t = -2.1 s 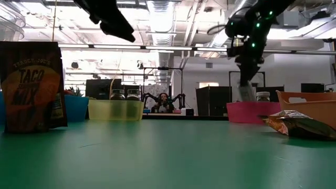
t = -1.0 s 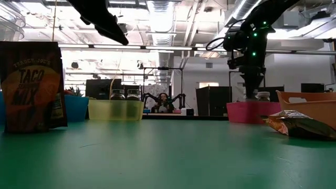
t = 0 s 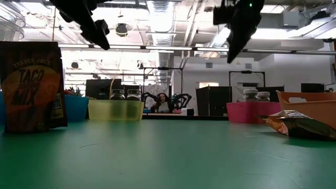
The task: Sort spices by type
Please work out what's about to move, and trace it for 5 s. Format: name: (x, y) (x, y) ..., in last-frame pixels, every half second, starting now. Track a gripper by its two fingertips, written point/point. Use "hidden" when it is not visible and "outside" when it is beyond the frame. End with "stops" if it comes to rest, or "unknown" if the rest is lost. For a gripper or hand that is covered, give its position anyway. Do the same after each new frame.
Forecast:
taco seasoning packet: (29, 87) (29, 87) (29, 87) (29, 87) (36, 88) (45, 90) (114, 94) (150, 91) (155, 89) (156, 92) (161, 96)
taco seasoning packet: (42, 88) (42, 88) (42, 88) (42, 88) (45, 89) (49, 90) (116, 94) (153, 90) (157, 89) (158, 91) (162, 95)
robot's left gripper: (108, 47)/(94, 31) (101, 21)/(87, 2) (90, 28)/(68, 10) (71, 48)/(48, 38) (61, 62)/(41, 56) (64, 65)/(64, 65) (123, 73)/(123, 73) (155, 70)/(155, 70) (160, 69)/(160, 69) (162, 68)/(162, 68) (163, 73)/(162, 73)
robot's right gripper: (230, 60)/(229, 64) (225, 59)/(228, 61) (230, 72)/(235, 71) (230, 76)/(234, 75) (226, 75)/(230, 74) (228, 76)/(230, 74) (224, 79)/(227, 78) (216, 66)/(218, 73) (218, 75)/(220, 80) (219, 74)/(221, 79) (219, 70)/(220, 76)

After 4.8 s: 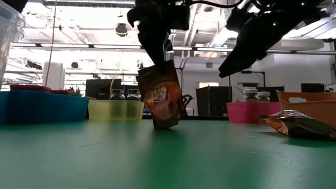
taco seasoning packet: (160, 95) (162, 97) (169, 96) (169, 96) (169, 96) (169, 96) (169, 96) (169, 96) (175, 97) (240, 63) (281, 60)
robot's left gripper: (162, 73)/(161, 73) (165, 73)/(164, 71) (167, 65)/(165, 63) (162, 64)/(161, 62) (163, 52)/(162, 51) (155, 38)/(154, 37) (145, 21)/(144, 19) (152, 6)/(152, 4) (152, 9)/(152, 7) (152, 11)/(152, 9) (151, 12)/(151, 10)
robot's right gripper: (219, 70)/(220, 76) (219, 70)/(220, 76) (219, 70)/(220, 76) (213, 57)/(212, 65) (202, 60)/(198, 66) (203, 51)/(198, 57) (173, 48)/(171, 51) (167, 74)/(166, 72) (176, 76)/(176, 76) (233, 48)/(233, 48) (282, 44)/(282, 44)

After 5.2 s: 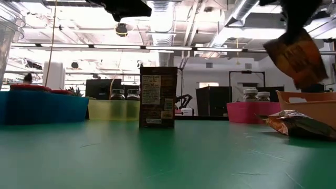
taco seasoning packet: (297, 59) (308, 71) (319, 83) (328, 92) stops
taco seasoning packet: (158, 97) (158, 97) (158, 97) (158, 97) (158, 97) (158, 97) (158, 97) (158, 97) (204, 71) (255, 49) (320, 43)
robot's left gripper: (151, 13)/(151, 11) (151, 13)/(151, 12) (150, 17)/(150, 15) (150, 17)/(150, 15) (148, 22)/(148, 20) (137, 19)/(137, 18) (131, 25)/(131, 24) stops
robot's right gripper: (289, 45)/(289, 45) (302, 68)/(302, 68) (323, 80)/(323, 80) (326, 73)/(326, 77) (280, 36)/(281, 45) (199, 47)/(200, 53) (165, 54)/(166, 60) (157, 81)/(158, 84) (187, 62)/(187, 62) (260, 20)/(260, 20) (324, 14)/(324, 14)

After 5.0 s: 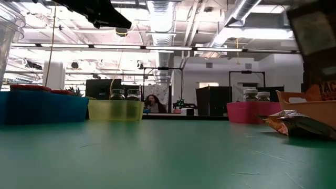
robot's left gripper: (131, 25)/(131, 25) (131, 26)/(131, 25) (131, 26)/(131, 25) (131, 26)/(131, 25) (131, 26)/(131, 25) (128, 32)/(129, 31) (128, 33)/(128, 32) (128, 33)/(128, 33) (128, 33)/(128, 33) (126, 36)/(126, 36) (126, 37)/(126, 36)
robot's right gripper: (324, 14)/(324, 14) outside outside outside (333, 26)/(329, 33) (254, 54)/(250, 58) (257, 98)/(246, 101) (266, 112)/(255, 114) (263, 111)/(253, 113) (257, 109)/(249, 112) (256, 107)/(248, 111)

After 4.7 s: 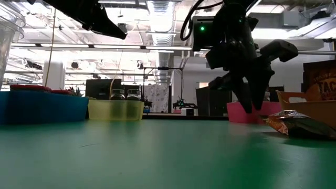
crinkled foil seasoning packet: (301, 125) (301, 125) (302, 125) (301, 123) (292, 113) (283, 102) (269, 99) (251, 117) (248, 121) stops
robot's right gripper: (258, 108)/(249, 111) (256, 107)/(247, 111) (267, 115)/(258, 118) (266, 115)/(258, 118) (264, 116)/(264, 116) (267, 76)/(267, 76) (262, 53)/(262, 53) (243, 52)/(241, 54) (243, 91)/(233, 93) (244, 109)/(236, 109) (250, 114)/(235, 113)

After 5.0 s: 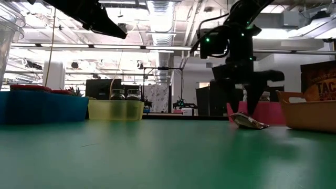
crinkled foil seasoning packet: (248, 121) (242, 121) (236, 119) (223, 103) (225, 120) (225, 120) (225, 120) (223, 120) (217, 116) (201, 96) (185, 77)
robot's left gripper: (126, 36)/(126, 36) (126, 36)/(126, 36) (126, 37)/(126, 36) (132, 62)/(132, 63) (165, 77)/(166, 77) (192, 84)/(194, 85) (203, 96)/(204, 97) (225, 111)/(227, 115) (224, 121)/(224, 122) (203, 99)/(203, 99) (184, 76)/(184, 76)
robot's right gripper: (250, 114)/(235, 113) (247, 119)/(243, 119) (249, 115)/(249, 115) (230, 86)/(230, 86) (222, 79)/(220, 80) (242, 92)/(237, 94) (237, 64)/(235, 67) (239, 60)/(237, 63) (241, 59)/(238, 62) (239, 52)/(237, 55) (209, 56)/(211, 61)

